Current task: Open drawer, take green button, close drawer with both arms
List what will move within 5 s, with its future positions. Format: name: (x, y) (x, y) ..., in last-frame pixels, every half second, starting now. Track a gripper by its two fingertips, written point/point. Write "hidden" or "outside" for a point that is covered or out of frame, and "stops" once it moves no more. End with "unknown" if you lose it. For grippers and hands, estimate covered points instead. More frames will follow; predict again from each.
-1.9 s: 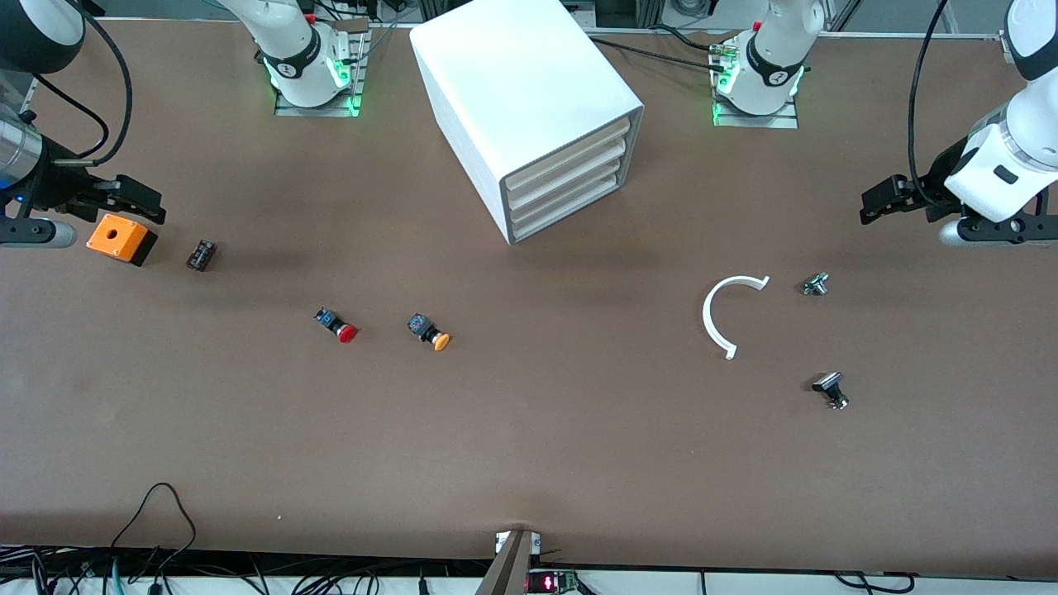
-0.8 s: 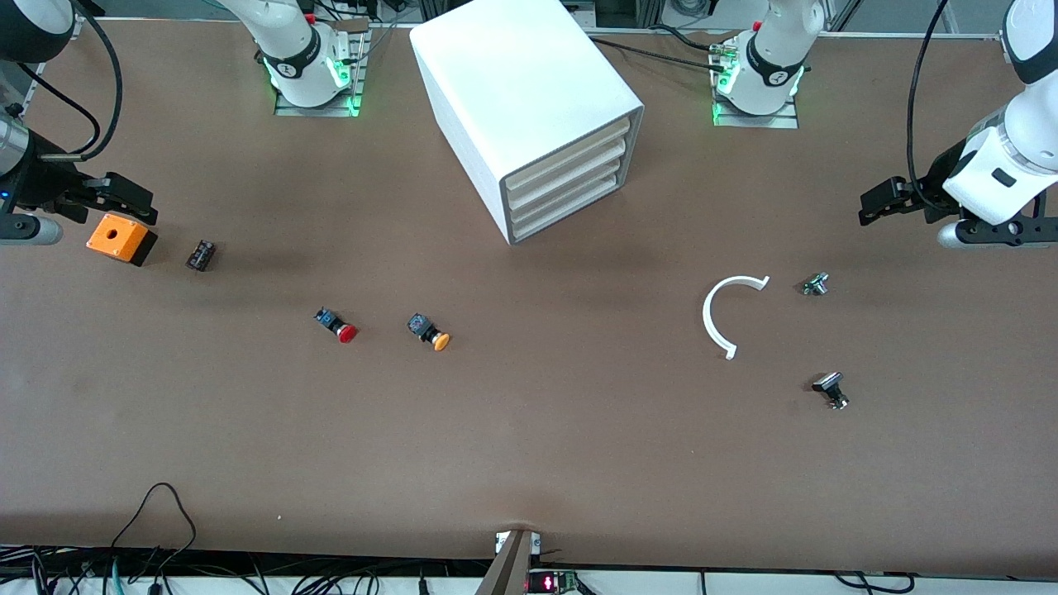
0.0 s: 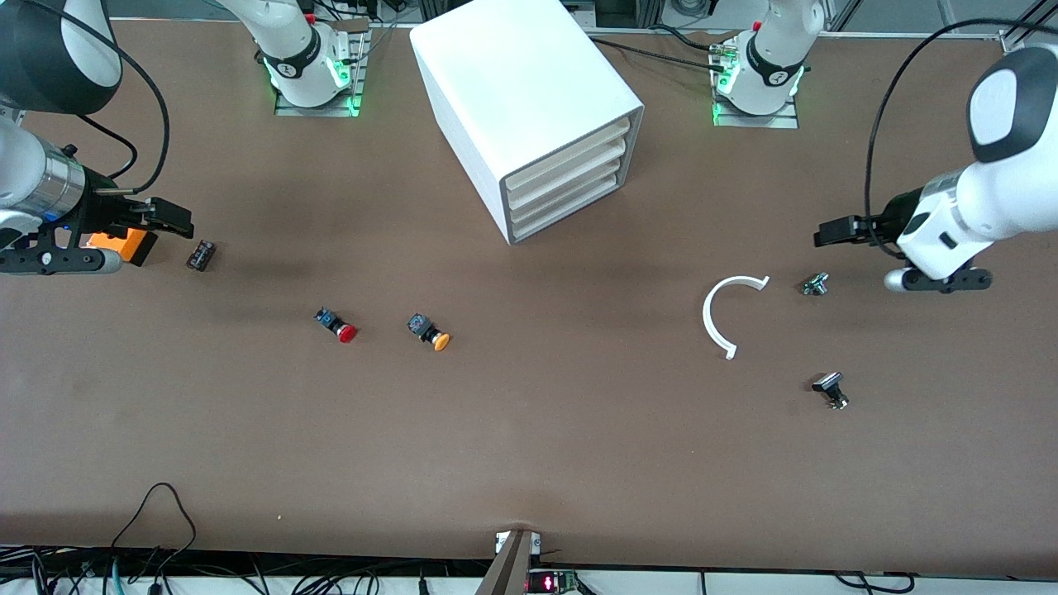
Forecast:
white drawer: (539, 160) (539, 160) (539, 160) (539, 160) (539, 160) (539, 160) (539, 160) (539, 160) (554, 181) (584, 220) (592, 232)
robot's left gripper: (814, 241)/(863, 241) (745, 248)/(780, 258) (668, 228)/(690, 238) (629, 200)/(640, 218) (608, 178)/(611, 197) (599, 160)/(601, 178) (596, 156)/(597, 170) (595, 161)/(595, 163) (626, 209)/(626, 211) (649, 244)/(650, 246) (665, 271)/(669, 282)
robot's right gripper: (127, 233)/(188, 232) (158, 240)/(217, 227) (216, 304)/(263, 263) (314, 326)/(346, 276) (407, 293)/(423, 239) (441, 284)/(450, 232) (444, 285)/(452, 233) (443, 289)/(452, 237) (440, 295)/(448, 244) (452, 291)/(457, 240) (532, 249)/(528, 200)

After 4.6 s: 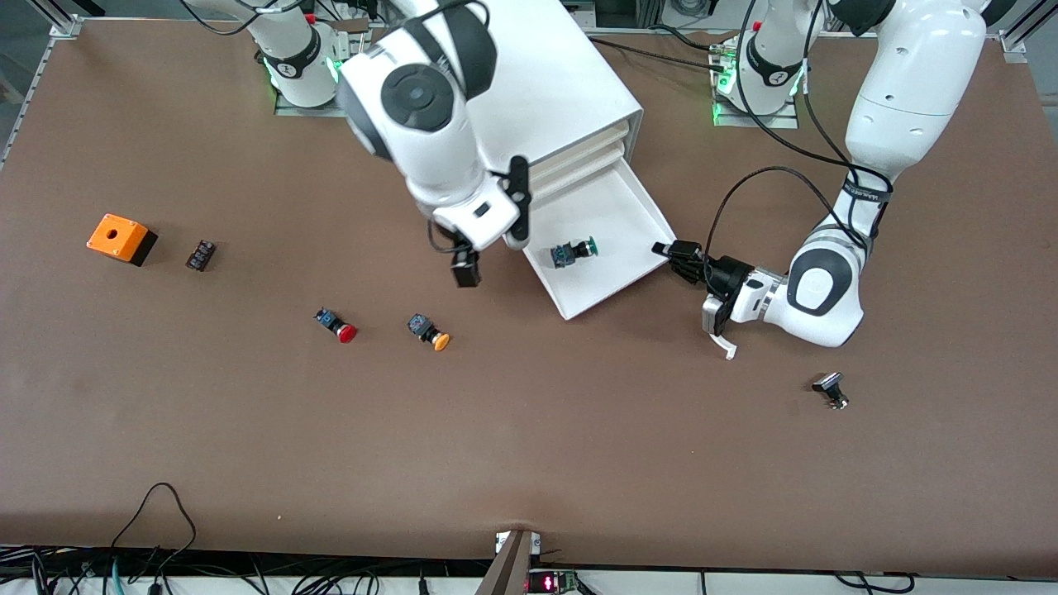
green button: (574, 251) (574, 252) (575, 252) (575, 253) (575, 253) (575, 253) (575, 253) (575, 253) (576, 257) (577, 264) (490, 329)
robot's left gripper: (652, 247)/(652, 249) (669, 272)/(674, 287) (698, 282)/(710, 303) (810, 294)/(840, 323) (879, 266)/(925, 294) (918, 227)/(982, 237) (890, 226)/(956, 225) (902, 213)/(965, 207) (902, 212)/(965, 205) (902, 212)/(965, 206) (895, 216)/(958, 211)
robot's right gripper: (472, 279)/(475, 228) (547, 249)/(541, 201) (560, 271)/(554, 225) (573, 266)/(566, 222) (572, 266)/(564, 224) (570, 276)/(563, 234) (571, 270)/(568, 247) (572, 272)/(568, 254) (571, 264)/(568, 245) (557, 276)/(557, 256) (464, 336)/(471, 313)

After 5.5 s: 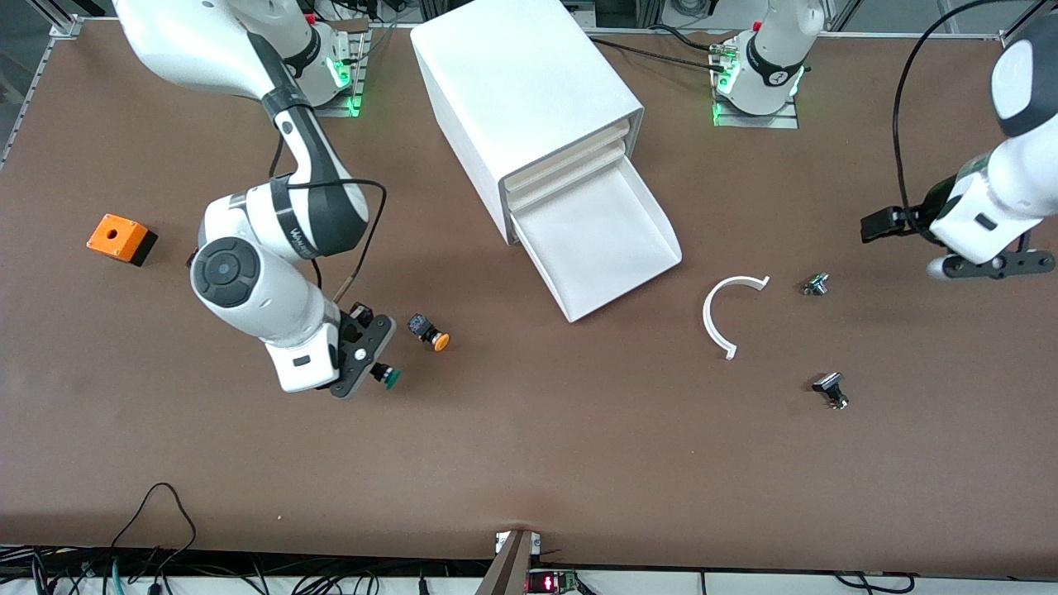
white drawer: (593, 235) (593, 235) (593, 235) (590, 229) (579, 212) (568, 196) (552, 170) (539, 160) stops
green button: (382, 372) (330, 365) (268, 345) (245, 330) (249, 324) (253, 319) hidden (255, 317) stops
robot's left gripper: (865, 236)/(924, 232) (814, 281)/(866, 277) (716, 319)/(761, 307) (670, 333)/(710, 322) (630, 302)/(669, 292) (602, 268)/(640, 256) (584, 227)/(622, 216) (575, 198)/(613, 186) (607, 235)/(645, 219) (705, 265)/(749, 256) (819, 215)/(876, 211)
robot's right gripper: (355, 371)/(369, 351) (304, 360)/(320, 342) (238, 340)/(253, 325) (237, 319)/(249, 304) (230, 326)/(258, 292) (237, 327)/(269, 289) (279, 315)/(320, 290) (254, 302)/(306, 299) (146, 271)/(202, 276) (102, 259)/(166, 259) (70, 250)/(135, 250)

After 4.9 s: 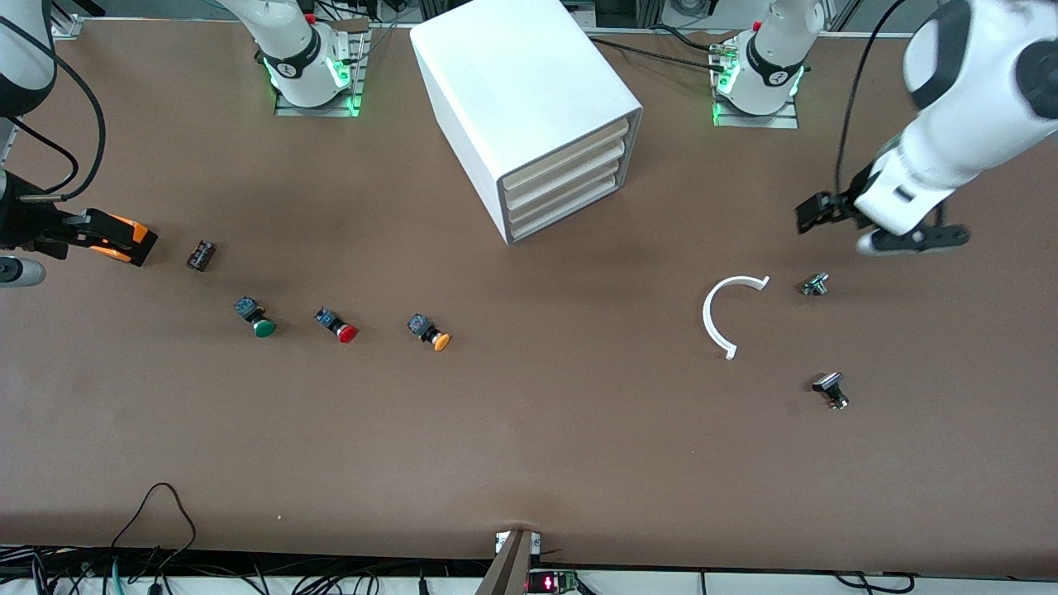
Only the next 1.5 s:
robot's left gripper: (802, 227)/(856, 223) (855, 195)/(918, 191) (854, 203)/(917, 201) (861, 214)/(923, 214)
robot's right gripper: (68, 253)/(134, 252) (80, 232)/(144, 232) (96, 217)/(159, 217) (94, 223)/(157, 223)

